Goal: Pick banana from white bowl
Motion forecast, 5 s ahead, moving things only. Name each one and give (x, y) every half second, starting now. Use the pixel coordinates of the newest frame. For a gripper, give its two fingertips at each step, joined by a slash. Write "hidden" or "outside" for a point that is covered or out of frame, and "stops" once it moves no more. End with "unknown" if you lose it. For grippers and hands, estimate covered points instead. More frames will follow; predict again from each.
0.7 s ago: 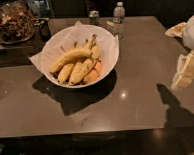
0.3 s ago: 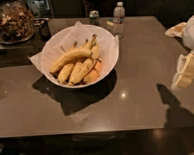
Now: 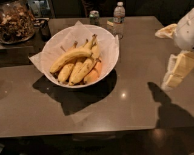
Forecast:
robot gripper: (156, 35)/(164, 89) (118, 35)/(131, 85) (103, 34)/(117, 81) (99, 30)/(113, 79) (91, 30)/(105, 75) (82, 30)/(95, 71) (72, 31)/(85, 67) (69, 41)/(75, 59) (66, 41)/(71, 58) (65, 42)/(70, 61) (66, 47)/(70, 64)

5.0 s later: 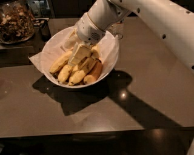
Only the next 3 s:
curved yellow banana: (72, 56) (72, 56) (73, 55) (75, 54) (78, 52) (88, 48) (98, 43)
robot gripper: (66, 47)/(70, 64) (66, 49)/(69, 63) (68, 49)/(71, 61) (71, 47)/(73, 60) (74, 46)/(75, 58) (82, 41)/(85, 54) (90, 35)/(95, 50)

